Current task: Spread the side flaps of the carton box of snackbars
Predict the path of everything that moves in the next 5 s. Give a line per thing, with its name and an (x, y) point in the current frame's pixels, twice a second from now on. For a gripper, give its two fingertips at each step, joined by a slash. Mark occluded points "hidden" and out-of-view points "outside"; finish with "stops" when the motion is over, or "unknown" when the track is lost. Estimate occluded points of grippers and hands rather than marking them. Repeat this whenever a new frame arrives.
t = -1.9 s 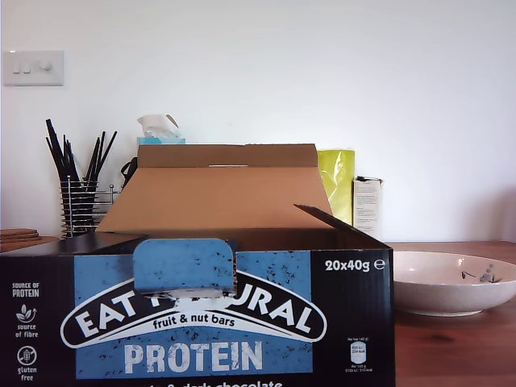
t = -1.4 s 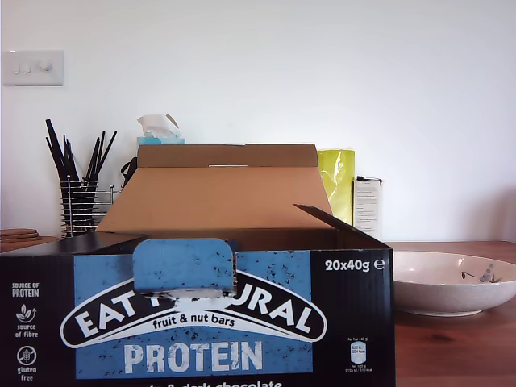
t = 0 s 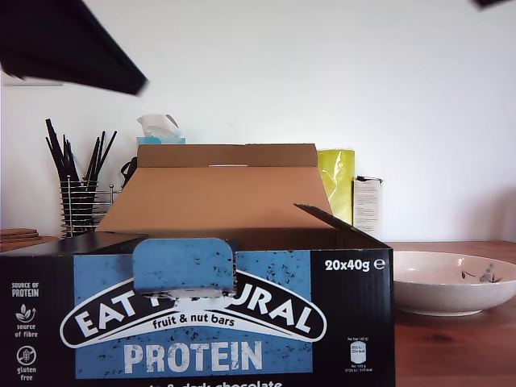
robot's left gripper: (142, 88)/(142, 87) (234, 169)/(235, 169) (285, 210)/(286, 210) (324, 215)/(325, 215) (383, 199)/(383, 199) (372, 98)/(372, 98) (292, 216)/(292, 216) (357, 204)/(357, 204) (402, 234)/(403, 233) (417, 252)/(417, 251) (393, 234)/(394, 234)
robot's right gripper: (476, 9)/(476, 10) outside outside outside outside outside outside outside stops

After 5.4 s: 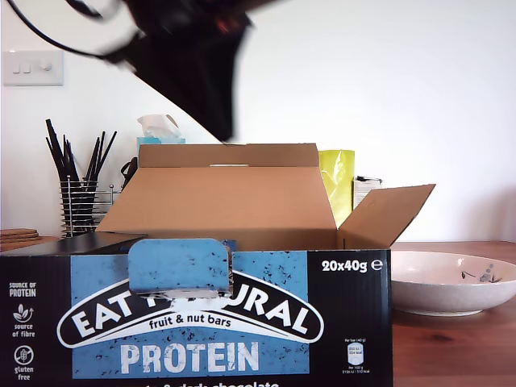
snack bar carton box: (195, 277) (195, 277) (195, 277) (195, 277) (195, 277) (191, 278) (182, 278) (176, 278) (167, 279) stops
robot's left gripper: (226, 139)/(227, 139) (133, 119)/(155, 114) (72, 174)/(163, 163) (52, 190)/(137, 192) (55, 239)/(135, 251) (45, 243)/(124, 256) (30, 230)/(108, 247) (21, 212)/(97, 234) outside/(70, 212) outside/(33, 208) outside/(17, 207)

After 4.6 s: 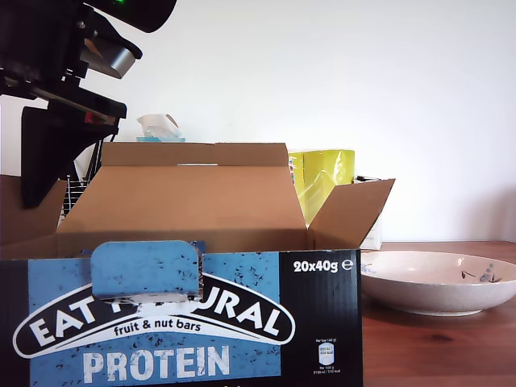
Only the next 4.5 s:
snack bar carton box: (165, 279) (165, 279) (165, 279) (178, 278) (229, 277) stops
robot's left gripper: outside/(30, 208) outside/(9, 209) outside outside outside/(23, 284) outside/(24, 124) outside (63, 0)/outside outside outside

